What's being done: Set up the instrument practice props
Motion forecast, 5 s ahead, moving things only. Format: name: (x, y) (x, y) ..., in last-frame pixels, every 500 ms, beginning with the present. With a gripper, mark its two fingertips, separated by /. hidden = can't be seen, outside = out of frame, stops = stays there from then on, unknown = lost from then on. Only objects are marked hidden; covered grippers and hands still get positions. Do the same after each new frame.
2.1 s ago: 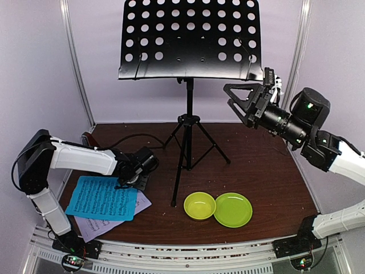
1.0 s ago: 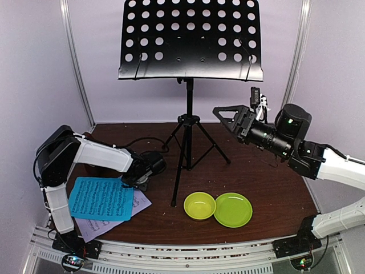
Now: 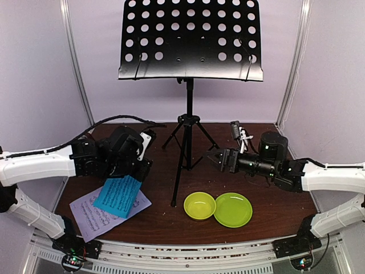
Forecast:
blue sheet music: (120, 191) (162, 204) (172, 203) (180, 203) (180, 202) (183, 186) (191, 169) (198, 144) (209, 98) (220, 56) (213, 42)
robot's left gripper: (149, 164)/(149, 164) (189, 197)/(189, 197) (206, 209)/(206, 209) (211, 212)/(212, 212) (210, 206)/(212, 215) (179, 185)/(187, 211) (164, 173)/(173, 199) (160, 168)/(170, 193) (161, 116)/(179, 135) (122, 63)/(145, 68) (127, 52)/(147, 54)
robot's right gripper: (204, 155)/(215, 155) (207, 162)/(217, 168) (196, 185)/(206, 191) (188, 193)/(196, 196) (190, 192)/(190, 192) (198, 180)/(198, 180) (213, 167)/(213, 167) (229, 154)/(229, 154) (244, 95)/(244, 95) (254, 55)/(254, 55) (241, 43)/(241, 43)

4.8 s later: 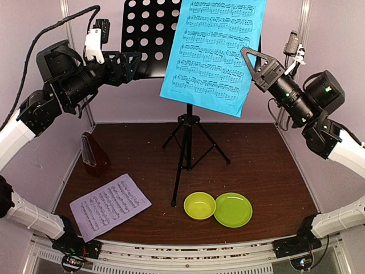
blue sheet music: (214, 47) (212, 33) (209, 32) (206, 30) (200, 27) (191, 24) (186, 20) (185, 20) (185, 20) (184, 21) (183, 23)
black music stand: (190, 83) (190, 83) (190, 83) (189, 83) (187, 83) (185, 83) stops
robot's left gripper: (120, 54)/(141, 55) (136, 53)/(154, 55) (134, 52)/(142, 53) (136, 52)/(137, 52) (134, 53)/(134, 53) (136, 55)/(137, 55) (139, 52)/(139, 52) (115, 35)/(129, 38) (136, 52)/(149, 56) (139, 55)/(139, 55) (145, 55)/(146, 55)
robot's right gripper: (243, 49)/(243, 49) (240, 35)/(240, 35) (234, 38)/(234, 38) (233, 33)/(233, 33) (227, 32)/(227, 32) (218, 25)/(218, 25) (211, 18)/(211, 18) (210, 19)/(210, 19) stops

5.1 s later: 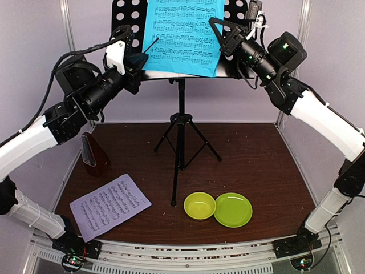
blue sheet music: (183, 23) (170, 23) (160, 23) (156, 25) (153, 24) (147, 30) (146, 43) (146, 47) (146, 48) (146, 33) (146, 32)
robot's left gripper: (146, 55)/(147, 55) (148, 55)/(149, 56) (149, 56)/(150, 56) (149, 56)/(150, 57) (149, 56)/(149, 56) (150, 57)/(151, 57) (149, 55)/(152, 58) (141, 49)/(155, 58) (132, 36)/(146, 45) (134, 6)/(149, 11) (139, 6)/(157, 12)
robot's right gripper: (211, 20)/(211, 20) (197, 17)/(197, 17) (187, 17)/(187, 17) (183, 19)/(183, 19) (180, 19)/(180, 19) (170, 25)/(174, 23) (172, 27)/(184, 23) (175, 25)/(189, 22) (178, 26)/(192, 23) (187, 25)/(201, 22) (194, 23)/(208, 20)

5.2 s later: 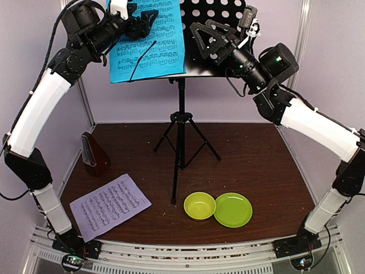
lavender sheet music: (109, 207) (109, 207) (109, 207) (109, 207) (110, 206) (112, 203) (116, 200) (127, 193) (128, 192) (130, 192) (139, 192)
robot's left gripper: (137, 6)/(158, 13) (135, 6)/(157, 14) (100, 18)/(121, 23) (98, 103)/(118, 109) (111, 167)/(129, 173) (116, 186)/(132, 189) (127, 184)/(141, 187) (148, 168)/(158, 174) (105, 179)/(118, 176) (87, 190)/(100, 181) (108, 183)/(115, 177)
robot's right gripper: (193, 25)/(207, 22) (197, 22)/(211, 19) (202, 31)/(215, 27) (218, 75)/(228, 69) (211, 129)/(223, 122) (206, 141)/(218, 135) (205, 141)/(217, 136) (204, 141)/(216, 136) stops

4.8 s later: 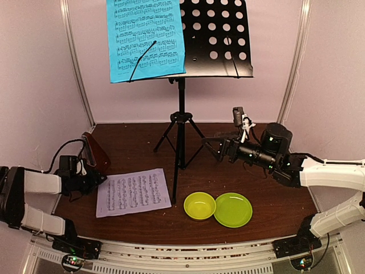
lavender sheet music: (133, 192) (148, 191) (148, 191) (148, 191) (148, 191) (148, 191) (145, 187) (140, 180) (134, 173) (135, 173) (137, 175)
robot's left gripper: (98, 184)/(107, 177) (120, 185)/(127, 178) (123, 186)/(129, 180) (123, 186)/(129, 180) (123, 186)/(129, 180) (122, 185)/(129, 179) (108, 172)/(118, 161) (97, 178)/(105, 163) (97, 178)/(104, 162) (104, 176)/(111, 159) (111, 176)/(115, 166)
robot's right gripper: (202, 141)/(214, 136) (202, 141)/(214, 136) (185, 167)/(197, 151) (146, 202)/(151, 180) (152, 212)/(151, 194) (151, 195)/(151, 188) (152, 184)/(152, 184) (144, 153)/(144, 153) (139, 167)/(139, 167) (138, 170)/(138, 170) (134, 178)/(134, 178)

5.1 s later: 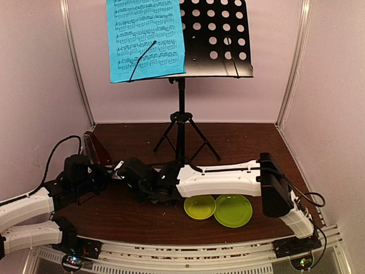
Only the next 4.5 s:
lavender sheet music: (137, 176) (130, 174) (118, 166) (131, 172) (139, 172) (144, 165) (151, 149) (155, 133) (162, 107) (170, 49)
robot's left gripper: (112, 174)/(114, 170) (111, 167)/(111, 167) (115, 163)/(115, 163) (113, 172)/(113, 172) (112, 171)/(112, 171) (115, 165)/(115, 166) (120, 152)/(118, 160) (125, 138)/(122, 147) (135, 107)/(135, 107) (143, 23)/(143, 23)
robot's right gripper: (134, 182)/(135, 181) (130, 184)/(145, 165) (150, 168)/(163, 152) (165, 169)/(173, 151) (166, 168)/(168, 154) (163, 165)/(163, 165) (174, 145)/(174, 145) (179, 135)/(179, 135) (195, 114)/(195, 111) (224, 54)/(231, 53)

